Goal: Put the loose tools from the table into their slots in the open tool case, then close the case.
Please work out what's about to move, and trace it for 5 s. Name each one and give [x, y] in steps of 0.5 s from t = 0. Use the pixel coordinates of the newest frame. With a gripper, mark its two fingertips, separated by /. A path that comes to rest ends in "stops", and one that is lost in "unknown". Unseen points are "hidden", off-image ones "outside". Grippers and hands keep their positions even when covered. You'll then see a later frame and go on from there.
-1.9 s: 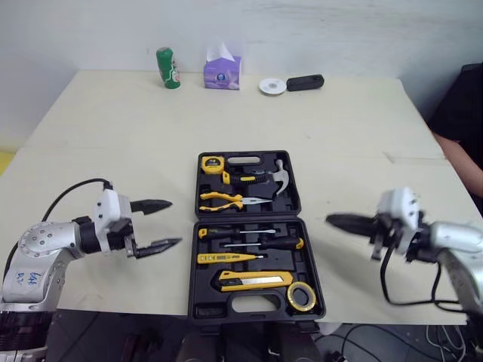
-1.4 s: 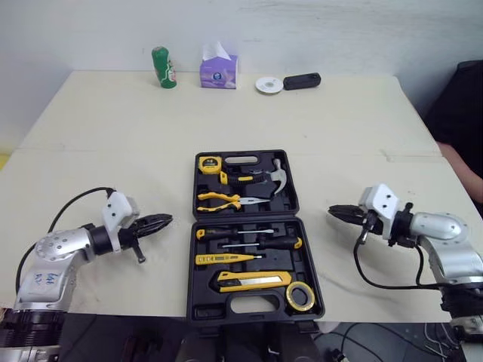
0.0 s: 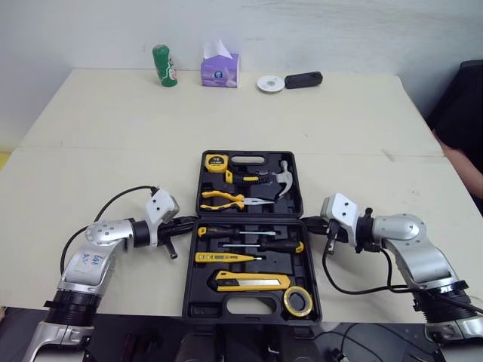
black plastic tool case: [251, 238] [251, 238] [250, 238] [250, 238] [251, 238] [251, 238] [250, 238] [250, 238] [251, 237] [253, 204] [250, 190]
left gripper: [200, 218]/[199, 222] [161, 209]/[170, 220] [130, 191]/[150, 204] [155, 185]/[169, 193] [203, 191]/[202, 195] [208, 194]/[205, 199] [210, 191]/[206, 197] [212, 191]/[208, 198] [213, 192]/[211, 201] [212, 168]/[211, 175] [200, 157]/[203, 163]
right gripper: [300, 219]/[300, 224] [330, 220]/[324, 232] [362, 203]/[343, 222] [343, 195]/[327, 209] [298, 202]/[298, 207] [295, 203]/[296, 208] [292, 200]/[294, 206] [292, 197]/[293, 204] [294, 192]/[295, 200] [298, 173]/[298, 181] [303, 169]/[300, 175]

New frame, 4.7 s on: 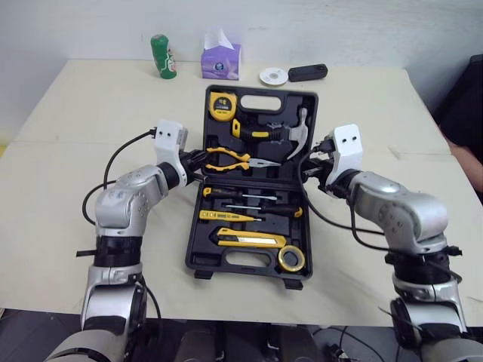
black plastic tool case: [254, 183] [248, 194] [246, 218] [251, 228] [251, 228] [252, 228] [248, 233] [251, 237] [253, 237] [255, 236] [259, 231]
left gripper: [211, 152]/[211, 159] [193, 161]/[198, 166] [146, 176]/[165, 196] [139, 185]/[161, 209] [167, 162]/[183, 186] [205, 161]/[205, 164] [206, 176]/[205, 180] [206, 191]/[206, 196] [212, 189]/[211, 194] [212, 192]/[211, 196] [203, 200]/[203, 204]
right gripper: [300, 162]/[299, 170] [305, 174]/[300, 179] [328, 191]/[314, 212] [363, 205]/[341, 234] [341, 249]/[332, 266] [315, 277]/[314, 281] [312, 267]/[311, 273] [312, 263]/[311, 269] [299, 275]/[299, 281] [298, 273]/[298, 278] [315, 249]/[313, 253]

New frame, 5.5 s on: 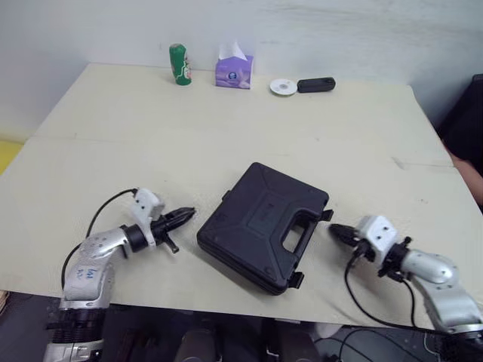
black plastic tool case: [263, 227] [268, 230] [264, 227] [263, 227] [259, 228] [254, 229] [251, 230] [253, 230] [255, 230] stops
left gripper: [194, 208]/[195, 212] [264, 165]/[263, 169] [323, 189]/[321, 192] [327, 198]/[325, 201] [321, 198]/[319, 202] [314, 199]/[312, 202] [309, 200]/[307, 203] [308, 203]/[306, 206] [307, 206]/[305, 209] [304, 213]/[302, 216] [293, 234]/[290, 240]
right gripper: [331, 225]/[329, 228] [349, 233]/[347, 237] [350, 229]/[348, 232] [335, 222]/[333, 226] [327, 217]/[325, 221] [319, 212]/[317, 216] [313, 209]/[311, 213] [316, 214]/[314, 218] [319, 220]/[317, 224] [323, 230]/[321, 234] [325, 258]/[324, 263]

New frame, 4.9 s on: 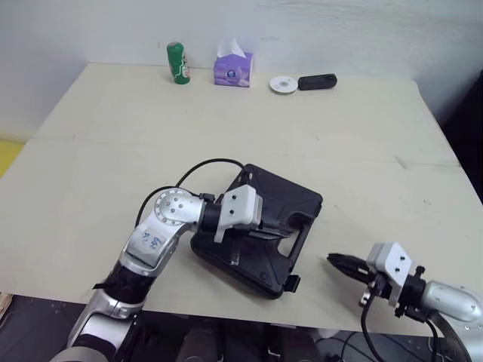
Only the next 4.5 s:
left gripper: [295, 230]/[292, 235] [283, 252]/[281, 257] [277, 265]/[275, 270] [278, 265]/[277, 270] [277, 265]/[276, 270] [275, 265]/[274, 270] [271, 258]/[270, 263] [216, 215]/[215, 219] [117, 196]/[128, 213] [64, 192]/[89, 213]
right gripper: [328, 254]/[327, 259] [313, 275]/[312, 280] [301, 282]/[300, 288] [292, 277]/[291, 283] [285, 278]/[284, 284] [282, 276]/[281, 281] [295, 279]/[295, 285] [349, 249]/[349, 253] [415, 213]/[406, 228] [459, 188]/[432, 219]

